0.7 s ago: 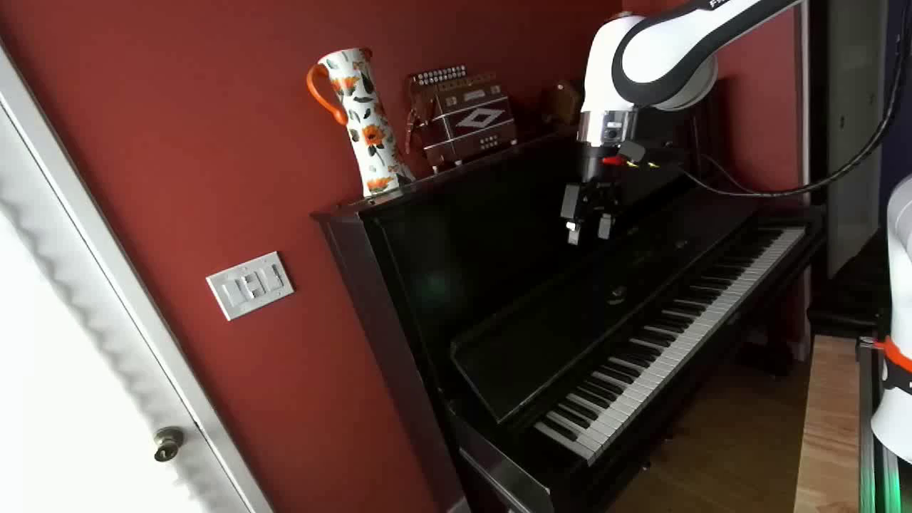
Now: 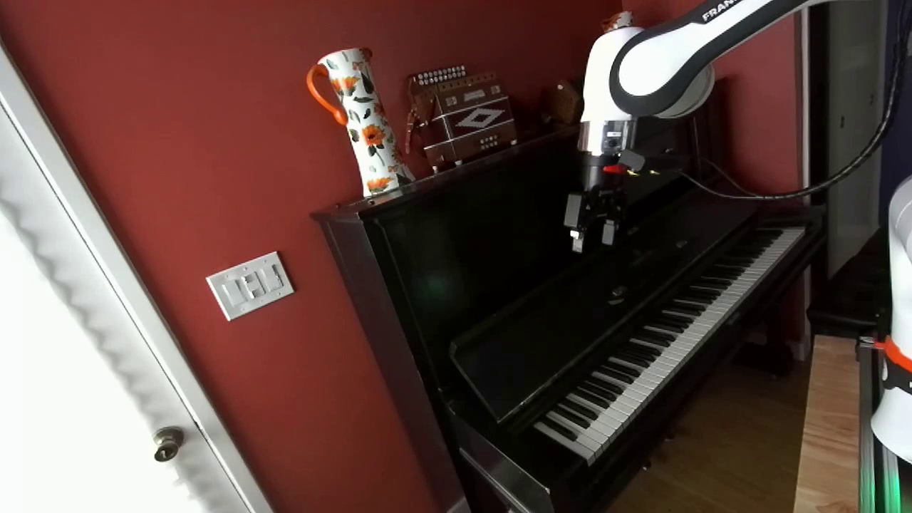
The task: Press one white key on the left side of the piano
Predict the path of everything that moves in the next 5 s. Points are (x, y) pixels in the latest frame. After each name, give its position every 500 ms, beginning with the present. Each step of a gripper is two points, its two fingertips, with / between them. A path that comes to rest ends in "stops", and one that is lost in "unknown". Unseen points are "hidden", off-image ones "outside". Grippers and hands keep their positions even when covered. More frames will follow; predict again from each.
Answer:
gripper: (608, 245)/(581, 253) (628, 317)/(606, 335) (648, 371)/(631, 394) (649, 374)/(631, 398) (643, 388)/(634, 402) (632, 393)/(632, 393) (633, 396)/(632, 396) (633, 400)/(633, 401) (633, 406)/(633, 406) stops

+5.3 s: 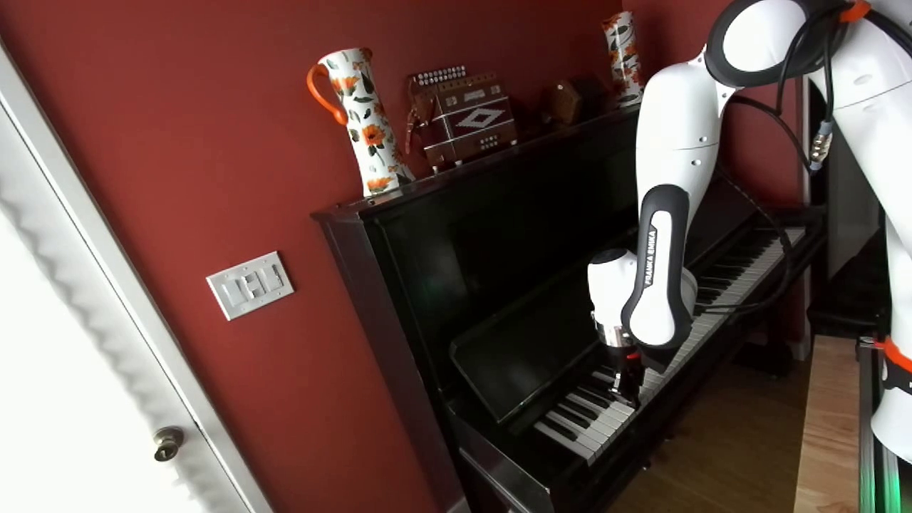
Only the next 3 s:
gripper: (634, 408)/(634, 408) (630, 401)/(630, 402) (625, 388)/(624, 391) (627, 378)/(618, 392) (627, 359)/(613, 384) (621, 326)/(606, 352) (621, 292)/(603, 318)

